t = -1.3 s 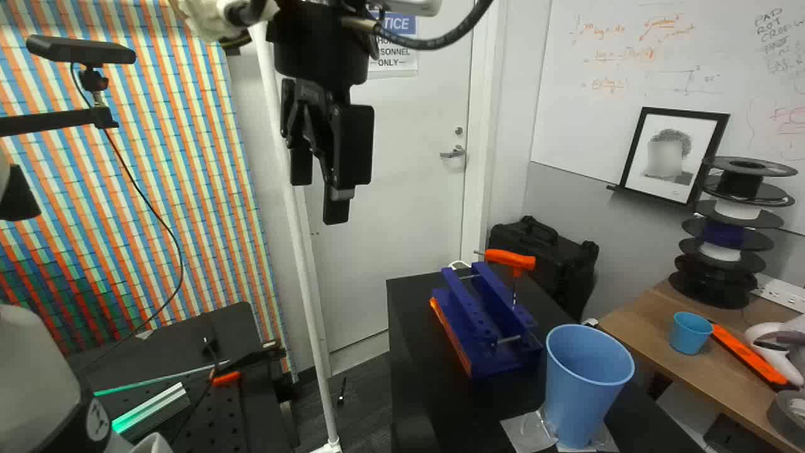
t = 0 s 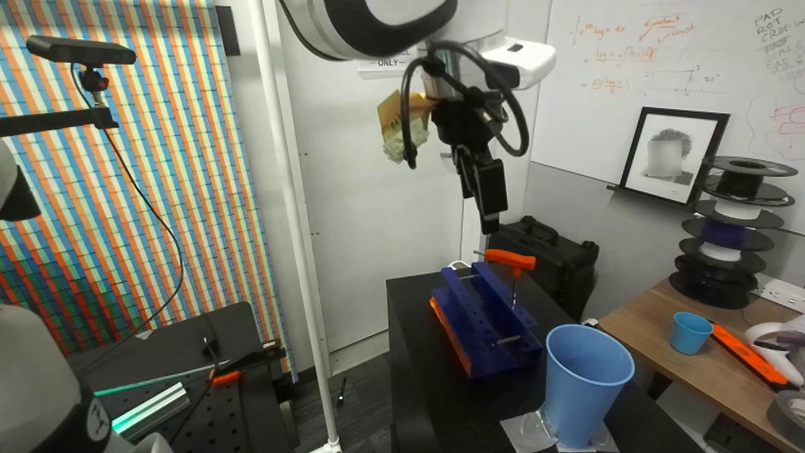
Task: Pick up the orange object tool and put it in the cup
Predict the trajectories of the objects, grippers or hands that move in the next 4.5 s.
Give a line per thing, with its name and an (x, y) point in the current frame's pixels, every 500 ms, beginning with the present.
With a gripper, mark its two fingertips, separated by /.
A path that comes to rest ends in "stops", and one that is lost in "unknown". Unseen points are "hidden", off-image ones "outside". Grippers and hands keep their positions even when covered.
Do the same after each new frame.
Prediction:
orange T-handle hex key: (509, 268) (509, 268) (510, 268) (514, 269) (501, 239) (517, 185) (560, 204) (560, 279) (546, 336) (541, 342)
gripper: (489, 230)/(469, 199) (515, 272)/(506, 237) (515, 296)/(510, 270) (524, 287)/(523, 280) (512, 255)/(510, 249) (520, 199)/(518, 193) (598, 219)/(594, 211) (574, 306)/(572, 297) (567, 358)/(563, 329) unknown

